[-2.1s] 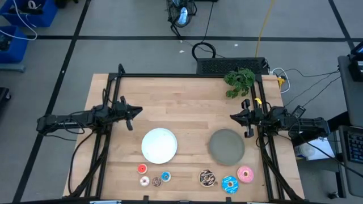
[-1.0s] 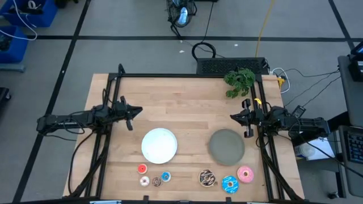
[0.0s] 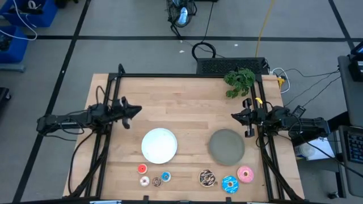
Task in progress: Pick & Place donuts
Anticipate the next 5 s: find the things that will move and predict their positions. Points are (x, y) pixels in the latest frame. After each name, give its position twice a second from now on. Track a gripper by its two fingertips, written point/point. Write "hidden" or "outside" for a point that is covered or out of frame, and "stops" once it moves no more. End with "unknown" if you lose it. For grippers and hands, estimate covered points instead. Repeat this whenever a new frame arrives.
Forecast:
small red donut: (142, 168) (142, 168) (142, 168) (142, 168) (142, 168) (142, 168) (142, 168) hidden hidden hidden (146, 152)
robot's left gripper: (142, 108)/(142, 109) (140, 113)/(141, 114) (140, 143)/(140, 144) (136, 157)/(139, 163) (141, 162)/(142, 171) (142, 162)/(143, 175) (142, 161)/(143, 173) (144, 162)/(144, 176) (144, 164)/(145, 173) (144, 162)/(145, 169) (151, 152)/(151, 159)

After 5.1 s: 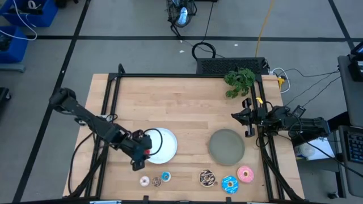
small red donut: (146, 152) (143, 150) (143, 150) hidden hidden hidden (163, 130) hidden hidden hidden hidden
robot's left gripper: (151, 151)/(151, 158) (148, 149)/(149, 157) (149, 149)/(149, 156) (153, 141)/(154, 148) (161, 122)/(162, 129) (159, 118)/(160, 124) (163, 127)/(164, 133) (163, 130)/(163, 137) (162, 133)/(163, 140) stops

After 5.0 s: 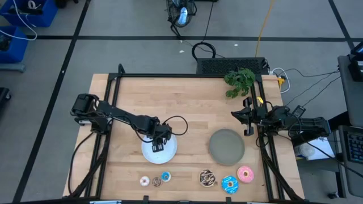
robot's left gripper: (160, 134)/(161, 140) (161, 135)/(162, 142) (159, 132)/(161, 143) (162, 134)/(163, 145) (157, 144)/(157, 144) (154, 149)/(154, 149) (148, 167)/(148, 167) (150, 181)/(150, 181) (149, 184)/(149, 184) (150, 181)/(150, 184) (149, 177)/(149, 189)

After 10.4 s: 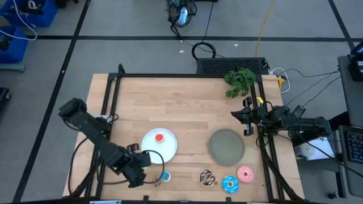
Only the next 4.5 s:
robot's left gripper: (144, 164)/(144, 171) (144, 161)/(145, 168) (147, 157)/(148, 164) (155, 136)/(155, 143) (153, 144)/(154, 150) (154, 143)/(154, 149) (154, 146)/(154, 152) (153, 146)/(153, 153) (154, 144)/(153, 156) (161, 149)/(161, 160)

